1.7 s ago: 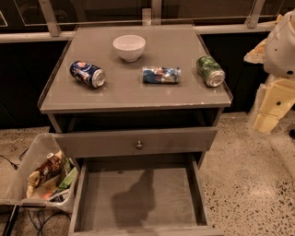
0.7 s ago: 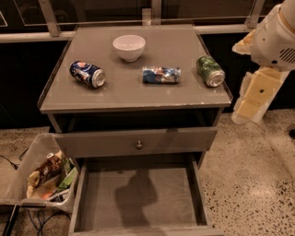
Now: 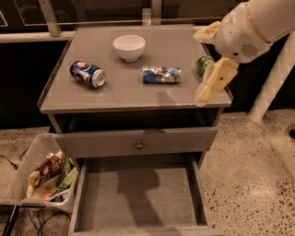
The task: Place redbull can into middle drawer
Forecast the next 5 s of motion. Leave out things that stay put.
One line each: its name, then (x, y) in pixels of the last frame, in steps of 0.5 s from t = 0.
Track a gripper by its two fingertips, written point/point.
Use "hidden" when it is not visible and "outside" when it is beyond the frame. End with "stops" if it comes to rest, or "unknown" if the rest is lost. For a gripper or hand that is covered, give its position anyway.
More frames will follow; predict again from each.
robot gripper with yellow fingers: (199, 102)/(194, 36) (174, 97)/(174, 35) (167, 94)/(167, 34) (169, 92)/(168, 33) (171, 88)/(171, 29) (173, 87)/(172, 34) (168, 88)/(167, 41) (162, 87)/(161, 47) (158, 83)/(157, 49) (156, 75)/(154, 58) (156, 73)/(154, 60)

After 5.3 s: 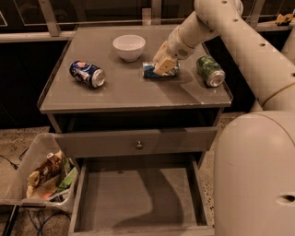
blue and silver Red Bull can: (161, 70) (162, 71) (167, 73) (173, 77) (177, 86) (177, 106) (174, 134) (170, 137) (159, 149) (155, 163) (153, 175)
robot gripper with yellow fingers: (156, 72)/(154, 60) (157, 73)/(155, 60) (162, 76)/(160, 62) (167, 81)/(166, 66) (171, 91)/(169, 74) (171, 111)/(171, 93) (168, 139)/(171, 121) (164, 143)/(167, 125) (154, 153)/(157, 137) (151, 168)/(154, 152) (150, 180)/(152, 165)

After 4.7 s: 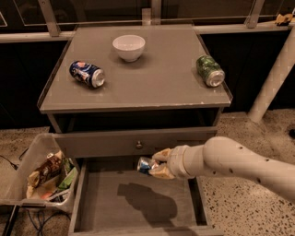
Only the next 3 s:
blue and silver Red Bull can: (153, 168) (152, 179) (151, 189) (154, 188) (154, 186) (154, 188) (153, 194)
robot gripper with yellow fingers: (150, 172)/(153, 157) (150, 183)/(152, 169) (149, 195)/(151, 180) (151, 193)/(153, 179) (151, 192)/(153, 178) (151, 193)/(154, 177) (149, 197)/(155, 175)

